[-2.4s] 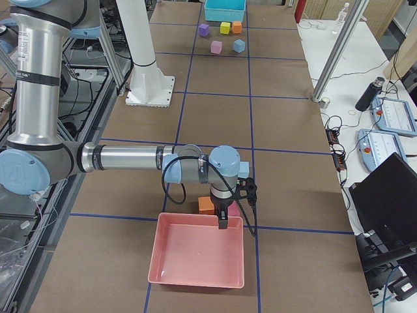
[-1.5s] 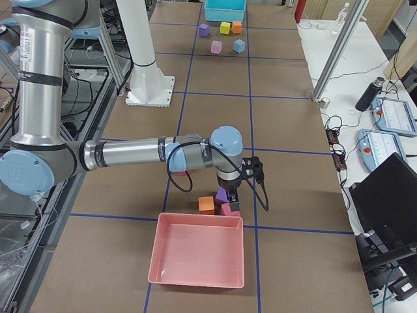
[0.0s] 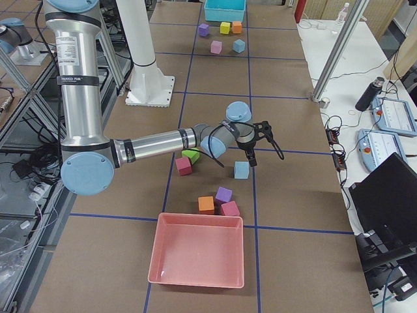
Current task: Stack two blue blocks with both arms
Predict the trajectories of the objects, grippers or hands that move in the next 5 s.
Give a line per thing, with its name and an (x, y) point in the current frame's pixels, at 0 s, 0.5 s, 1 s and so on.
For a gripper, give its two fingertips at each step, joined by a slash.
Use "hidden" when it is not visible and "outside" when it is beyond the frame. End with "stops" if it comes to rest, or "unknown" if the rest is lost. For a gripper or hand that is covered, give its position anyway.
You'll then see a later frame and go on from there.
light blue block: (241, 170) (241, 170) (244, 163) (249, 152) (254, 141) (247, 123) (235, 102) (226, 87) (228, 90) stops
robot's right gripper: (248, 148)/(254, 165) (243, 157)/(248, 172) (240, 166)/(244, 181) (237, 169)/(241, 181) (248, 148)/(252, 157) (246, 109)/(249, 117) (228, 86)/(228, 92) (224, 87)/(224, 92) (227, 90)/(226, 95) (226, 89)/(226, 97) (229, 82)/(229, 91)

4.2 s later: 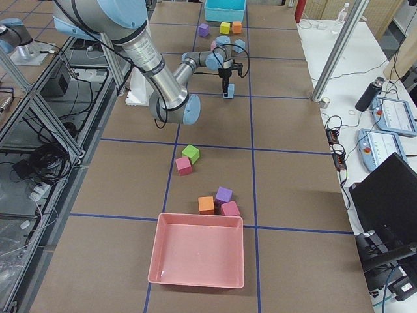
robot's left gripper: outside outside outside outside outside (250, 3)/(243, 8) (249, 18)/(241, 21) (248, 27)/(240, 30) (247, 35)/(239, 37) (245, 40)/(237, 43) (243, 44)/(235, 47)
robot's right gripper: (227, 91)/(226, 96) (226, 87)/(225, 96) (235, 80)/(235, 90) (253, 86)/(255, 98) (266, 109)/(270, 122) (260, 158)/(268, 174) (232, 202)/(236, 223) (213, 218)/(214, 241) (209, 221)/(210, 244) stops

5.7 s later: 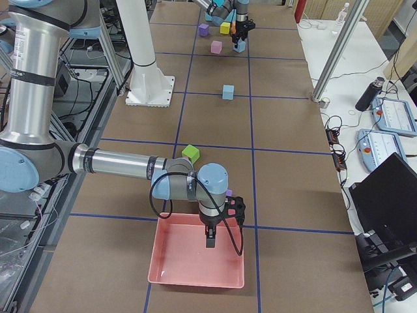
light blue block: (239, 46) (242, 46) (246, 54) (242, 64) (233, 75) (228, 82) stops
robot's left gripper: (240, 47)/(234, 50) (242, 48)/(238, 50) (248, 53)/(246, 56) (237, 66)/(236, 71) (226, 80)/(226, 85) (226, 81)/(225, 87) (227, 83)/(226, 88) (228, 83)/(227, 90) (229, 80)/(227, 89) (238, 65)/(236, 72) (249, 33)/(244, 38)

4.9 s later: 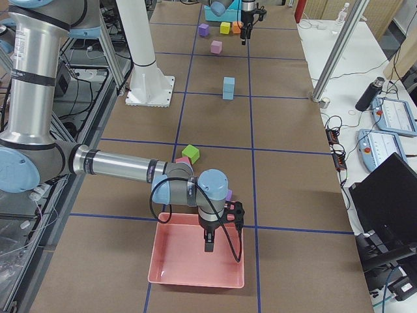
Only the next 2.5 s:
robot's left gripper: (246, 42)/(242, 48) (253, 12)/(245, 16) outside outside stops
robot's right gripper: (209, 224)/(209, 247) (211, 216)/(212, 240) stops

